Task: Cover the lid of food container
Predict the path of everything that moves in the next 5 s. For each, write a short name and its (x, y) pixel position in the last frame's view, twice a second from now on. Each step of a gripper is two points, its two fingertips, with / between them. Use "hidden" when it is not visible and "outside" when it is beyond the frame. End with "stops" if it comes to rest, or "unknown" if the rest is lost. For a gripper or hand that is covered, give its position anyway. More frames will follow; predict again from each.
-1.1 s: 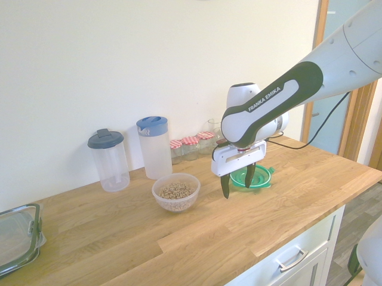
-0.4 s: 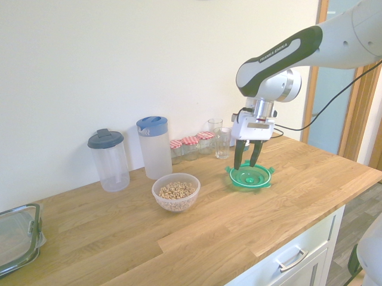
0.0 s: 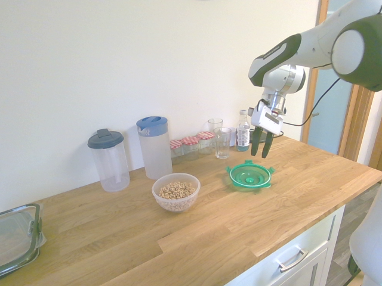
green plastic lid: (250, 176) (250, 176) (250, 176) (250, 176) (249, 176) (247, 178) (247, 178) (256, 166) (262, 140) (255, 132) (241, 136)
robot gripper: (253, 155)/(264, 158) (258, 157)/(268, 161) (254, 166)/(263, 169) (253, 170)/(263, 171) (254, 174)/(263, 173) (254, 178)/(260, 175) (256, 179)/(260, 176) (264, 165)/(268, 163) (270, 136)/(274, 133) (262, 125)/(265, 121) (245, 127)/(248, 123)

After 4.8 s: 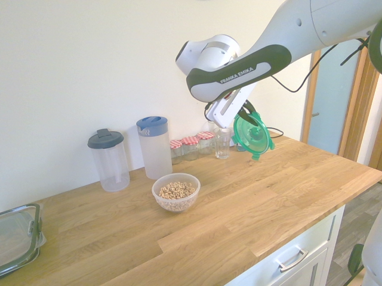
green plastic lid: (252, 135) (224, 137) (205, 145) (188, 154) (184, 161) (180, 169) (177, 175) (173, 180) (172, 184) (171, 187) (171, 188)
robot gripper: (258, 126)/(261, 122) (225, 129)/(229, 124) (204, 139)/(207, 135) (184, 151)/(186, 146) (179, 158)/(181, 153) (175, 166)/(177, 161) (170, 173)/(172, 167) (165, 184)/(168, 170) (160, 196)/(165, 172) (154, 204)/(164, 174) (144, 198)/(163, 169)

